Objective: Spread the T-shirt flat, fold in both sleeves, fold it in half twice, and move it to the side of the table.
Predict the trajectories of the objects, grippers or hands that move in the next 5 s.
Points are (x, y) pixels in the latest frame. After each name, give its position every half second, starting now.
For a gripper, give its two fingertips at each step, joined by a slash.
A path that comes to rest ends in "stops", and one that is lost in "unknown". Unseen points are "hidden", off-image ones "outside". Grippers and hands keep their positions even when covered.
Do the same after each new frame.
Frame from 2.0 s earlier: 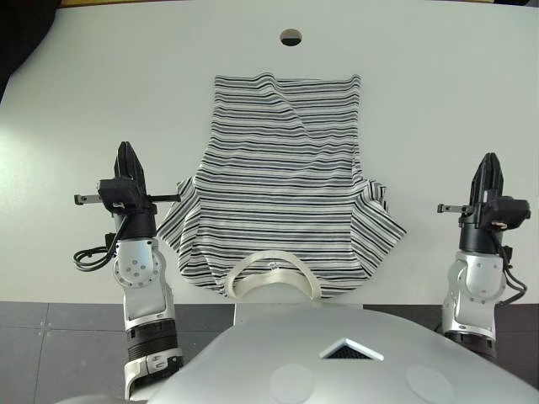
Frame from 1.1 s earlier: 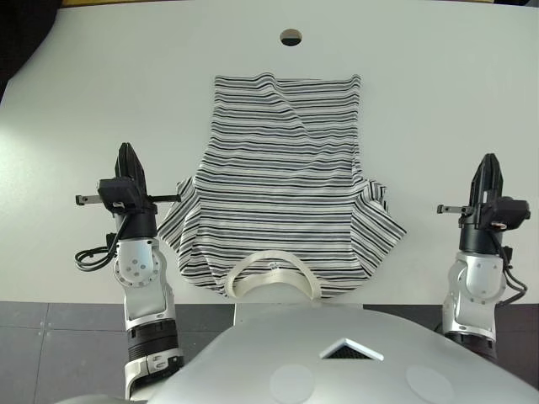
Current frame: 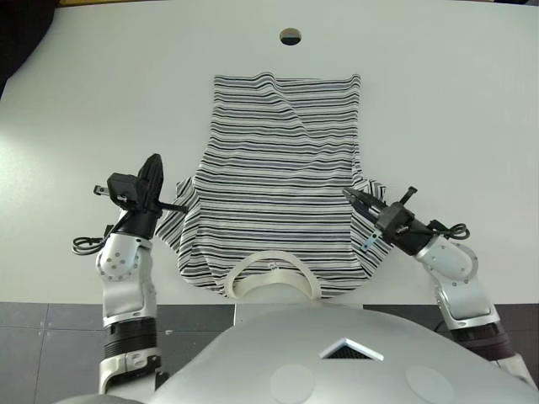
black and white striped T-shirt: (281, 190) (288, 189) (292, 188) (292, 188) (294, 187) (298, 184) (298, 184) (296, 183) (291, 182) stops
left gripper: (156, 154)/(159, 155) (163, 215)/(165, 219) (168, 224)/(179, 231) (173, 229)/(181, 234) (190, 226)/(197, 229) (265, 226)/(270, 237) (258, 222)/(266, 238) (216, 168)/(231, 178) (229, 160)/(232, 162) (232, 167)/(237, 172) (235, 200)/(238, 216)
right gripper: (343, 192)/(344, 189) (371, 205)/(374, 200) (377, 202)/(380, 199) (389, 192)/(392, 188) (450, 139)/(455, 136) (421, 214)/(433, 207) (402, 220)/(411, 214) (392, 221)/(396, 217) (337, 218)/(341, 215) (318, 242)/(328, 224) (332, 256)/(334, 235)

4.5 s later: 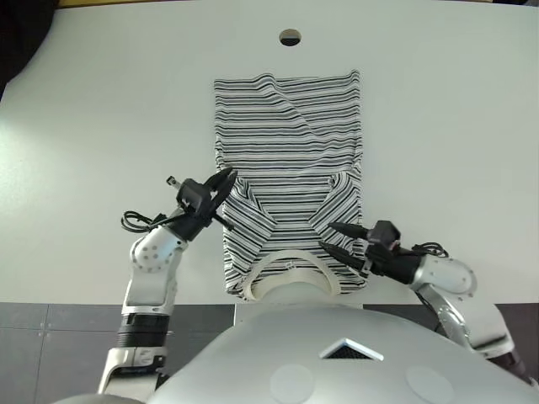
black and white striped T-shirt: (291, 182) (291, 182) (291, 182) (291, 183) (290, 186) (291, 172) (291, 157) (290, 146) (290, 140) (290, 143) (291, 146)
left gripper: (232, 167)/(237, 172) (235, 200)/(238, 216) (238, 232)/(239, 260) (246, 256)/(246, 283) (240, 275)/(240, 286) (233, 222)/(233, 229) (226, 162)/(228, 169) (218, 120)/(224, 127) (227, 110)/(234, 117) (261, 148)/(264, 153) (294, 186)/(294, 190)
right gripper: (318, 242)/(328, 224) (332, 256)/(334, 235) (346, 269)/(341, 245) (349, 267)/(345, 258) (353, 270)/(349, 263) (360, 223)/(359, 214) (366, 169)/(369, 160) (367, 126)/(375, 117) (361, 98)/(371, 91) (347, 96)/(354, 90) (333, 93)/(336, 90)

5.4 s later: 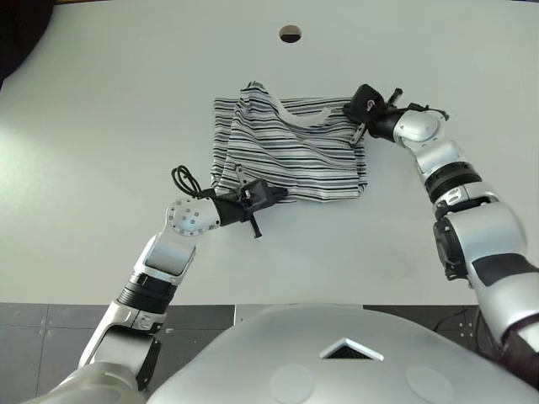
black and white striped T-shirt: (290, 146) (291, 162) (289, 197) (288, 198) (286, 201) (286, 201) (286, 201) (288, 198) (294, 188) (299, 178) (299, 154)
left gripper: (287, 189)/(287, 194) (262, 184)/(262, 188) (256, 167)/(256, 171) (243, 189)/(243, 194) (248, 266)/(248, 268) (207, 214)/(212, 231) (220, 229)/(220, 248) (237, 234)/(234, 248) (240, 206)/(239, 217) (243, 178)/(243, 185) (237, 129)/(246, 136)
right gripper: (342, 110)/(344, 106) (359, 173)/(359, 169) (318, 268)/(319, 264) (339, 245)/(339, 242) (358, 221)/(357, 217) (360, 249)/(358, 230) (338, 256)/(326, 237) (330, 248)/(314, 235) (340, 215)/(331, 204) (350, 182)/(349, 173) (344, 138)/(348, 132)

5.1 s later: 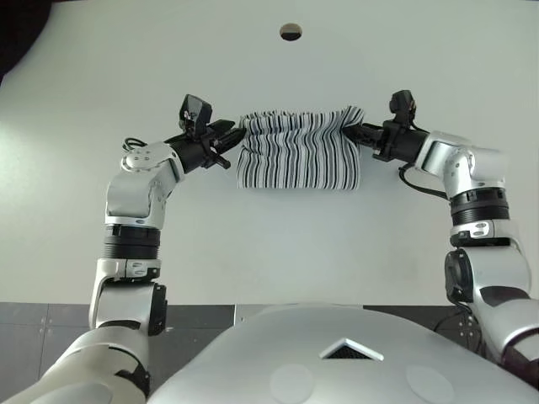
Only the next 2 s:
black and white striped T-shirt: (299, 150) (298, 150) (298, 150) (415, 148) (468, 152)
left gripper: (235, 123)/(247, 130) (191, 60)/(204, 62) (181, 90)/(185, 91) (173, 95)/(177, 96) (123, 142)/(126, 141)
right gripper: (342, 130)/(347, 126) (390, 70)/(399, 66) (280, 125)/(284, 122) (400, 134)/(404, 130) (514, 155)/(516, 152)

